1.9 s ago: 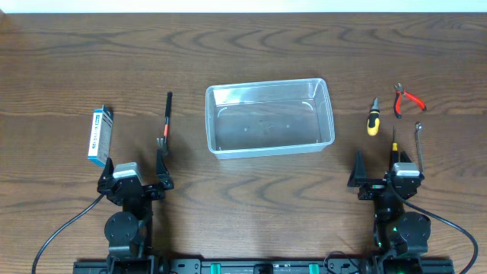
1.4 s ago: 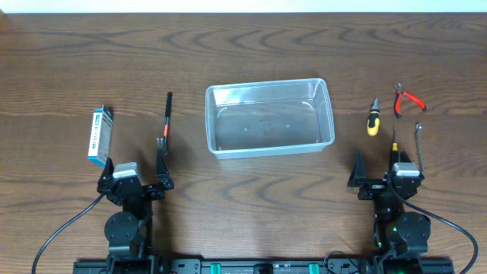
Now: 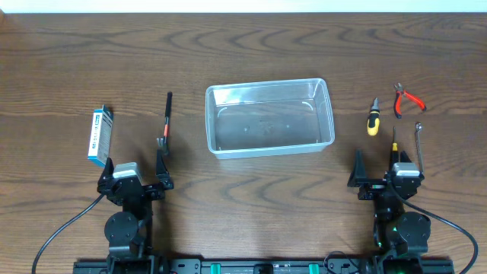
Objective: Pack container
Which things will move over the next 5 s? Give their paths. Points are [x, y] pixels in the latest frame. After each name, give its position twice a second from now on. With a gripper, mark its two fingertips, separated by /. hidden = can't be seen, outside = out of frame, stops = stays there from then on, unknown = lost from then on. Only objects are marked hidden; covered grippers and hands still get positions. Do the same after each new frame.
robot's left gripper: [116, 157]/[157, 151] [117, 157]/[158, 152] [104, 103]/[150, 104] [120, 98]/[162, 102] [130, 111]/[169, 114] [140, 123]/[175, 125] [144, 130]/[177, 132] [147, 133]/[178, 135] [149, 137]/[178, 139] [153, 144]/[176, 146] [158, 143]/[169, 144]

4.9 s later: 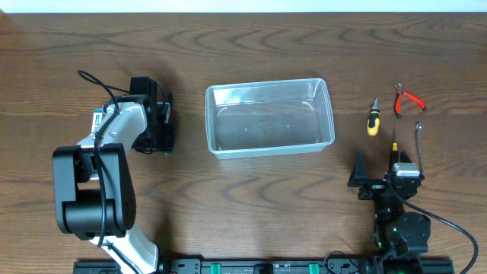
small hammer with black and orange handle: [166, 125] [167, 125] [167, 127] [206, 112] [245, 97] [270, 100] [270, 126] [264, 134] [262, 132] stops
robot's left gripper: [156, 143]/[171, 144] [165, 141]/[167, 141] [166, 142]/[168, 142] [149, 87]/[152, 87] [205, 83]/[207, 84] [250, 115]/[251, 117] [249, 137]/[250, 139] [245, 135]/[252, 150] [239, 121]/[253, 151] [192, 51]/[227, 74] [82, 85]/[125, 83]

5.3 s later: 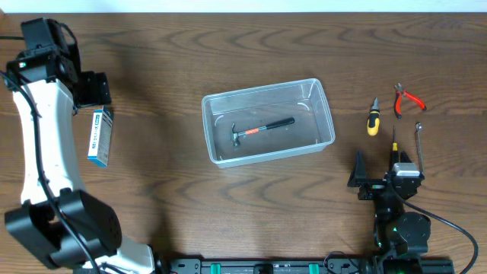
white and blue box: [100, 136] [100, 136] [100, 136] [100, 136] [100, 136] [101, 136] [116, 112] [135, 82] [169, 60] [228, 81] [260, 114]
robot's left gripper: [59, 98]/[101, 95] [75, 114]/[113, 115] [87, 123]/[121, 123] [90, 132]/[122, 131] [102, 131]/[115, 131] [107, 131]/[111, 131] [98, 115]/[101, 114] [93, 64]/[97, 64] [186, 46]/[189, 48] [241, 69]/[243, 71] [272, 116]/[274, 119]

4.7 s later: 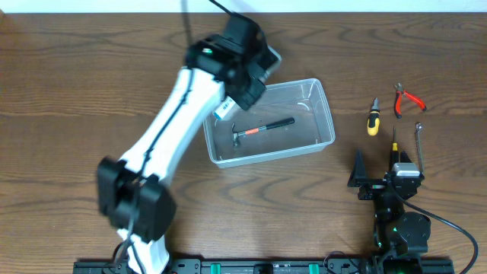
white and blue box: [243, 93] [272, 128] [273, 131] [273, 132] [271, 131] [267, 129] [263, 126] [265, 129] stops
robot's left gripper: [253, 91]/[256, 93] [278, 127]/[280, 130] [279, 131]/[281, 134] [279, 132]/[281, 135] [279, 134]/[281, 137] [264, 119]/[278, 141] [237, 90]/[256, 114] [186, 57]/[220, 80] [68, 78]/[111, 71] [48, 86]/[91, 75] [48, 86]/[91, 75]

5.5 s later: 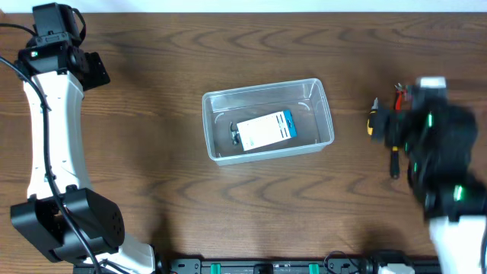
stubby yellow and black screwdriver: [374, 119] [374, 119] [374, 119] [374, 119] [374, 119] [374, 119] [371, 118] [370, 118] [373, 118] [373, 103] [371, 81]
robot's right gripper: [380, 102]/[430, 102] [368, 90]/[412, 86] [372, 101]/[413, 103] [361, 119]/[396, 121] [359, 110]/[392, 114] [356, 115]/[388, 122] [354, 119]/[383, 126] [365, 122]/[376, 125] [368, 124]/[375, 125] [373, 111]/[381, 112] [342, 67]/[351, 65]

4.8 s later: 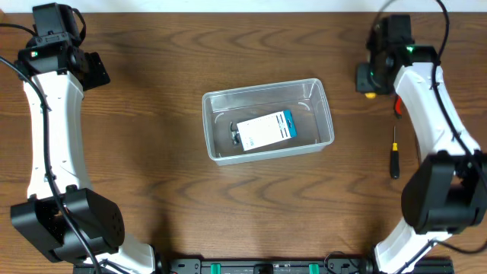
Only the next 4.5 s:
stubby yellow and black screwdriver: [371, 81] hidden hidden [306, 135] stops
robot's right gripper: [363, 81]/[371, 80] [304, 80]/[312, 76] [297, 107]/[305, 104] [302, 135]/[309, 133] [299, 138]/[316, 133] [309, 96]/[328, 92] [387, 84]/[410, 85] [388, 98]/[409, 99] [397, 109]/[417, 111] [390, 111]/[409, 113]

